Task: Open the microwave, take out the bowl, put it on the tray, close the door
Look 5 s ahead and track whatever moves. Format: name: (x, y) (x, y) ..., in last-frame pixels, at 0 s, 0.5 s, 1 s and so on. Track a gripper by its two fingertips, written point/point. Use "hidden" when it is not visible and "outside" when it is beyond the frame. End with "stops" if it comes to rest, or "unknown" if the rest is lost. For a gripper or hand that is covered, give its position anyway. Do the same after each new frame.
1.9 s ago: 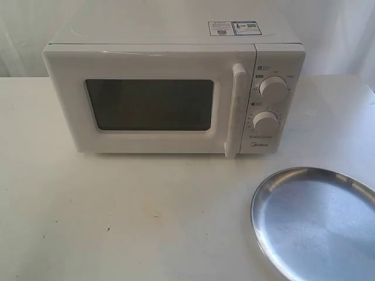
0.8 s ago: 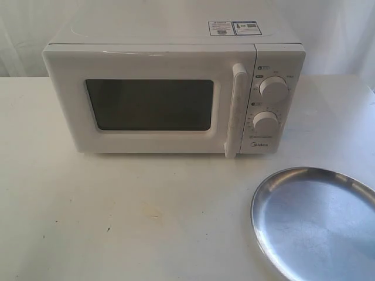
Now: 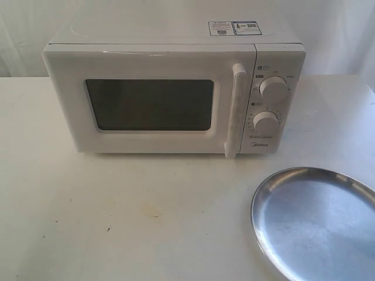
white microwave door: (151, 100) (151, 100) (151, 100) (151, 100) (151, 100) (151, 100) (151, 100) (150, 100) (145, 119) (76, 163) (44, 171)
black robot gripper: outside (237, 112)/(238, 105) (234, 112)/(241, 102) (230, 111)/(244, 98) (229, 111)/(246, 98) (231, 113)/(245, 102) (233, 115)/(244, 107) (232, 115)/(243, 107) (212, 157)/(227, 142) (247, 144)/(252, 135) (228, 120)/(231, 114)

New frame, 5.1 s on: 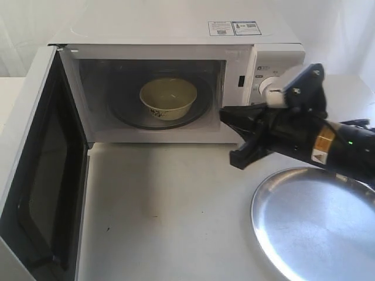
cream ceramic bowl: (168, 98) (168, 98) (168, 97) (181, 104) (227, 156) (357, 210) (354, 213) (347, 220) (336, 230) stops
black robot gripper: (220, 115)/(223, 110) (172, 108)/(188, 97) (160, 110)/(175, 97) (169, 115)/(178, 108) (205, 165)/(212, 158) (326, 222)/(333, 217) (321, 226)/(329, 220) (313, 233)/(321, 227) (303, 242)/(311, 236) (296, 244)/(317, 233) (248, 184)/(287, 180)

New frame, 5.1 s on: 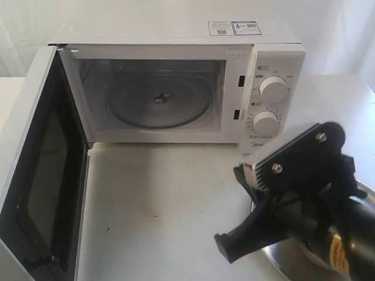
white microwave door: (39, 171) (39, 171) (39, 171) (144, 124) (150, 100) stops
black robot gripper: (236, 169)/(278, 167) (122, 145)/(151, 124) (9, 120)/(25, 82) (144, 97)/(155, 91) outside (164, 101)/(172, 88) (256, 170)/(263, 154) (326, 180)/(336, 166) outside outside outside

